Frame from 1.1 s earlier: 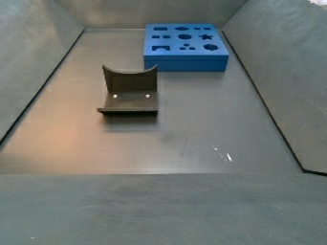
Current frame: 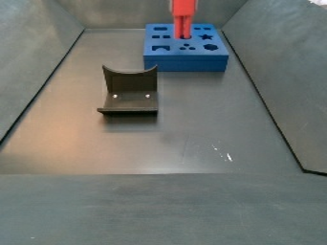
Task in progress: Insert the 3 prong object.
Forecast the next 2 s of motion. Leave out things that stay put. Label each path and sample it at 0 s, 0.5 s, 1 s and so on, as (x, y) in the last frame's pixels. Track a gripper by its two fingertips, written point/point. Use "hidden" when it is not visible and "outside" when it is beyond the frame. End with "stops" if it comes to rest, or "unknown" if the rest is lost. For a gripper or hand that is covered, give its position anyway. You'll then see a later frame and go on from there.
red three-prong peg: (183, 14) (187, 23) (189, 30) (190, 35) (190, 39)
robot gripper: (171, 11)/(197, 10) (175, 22)/(200, 21) (177, 31)/(201, 30) (178, 35)/(202, 35) (179, 40)/(202, 40)

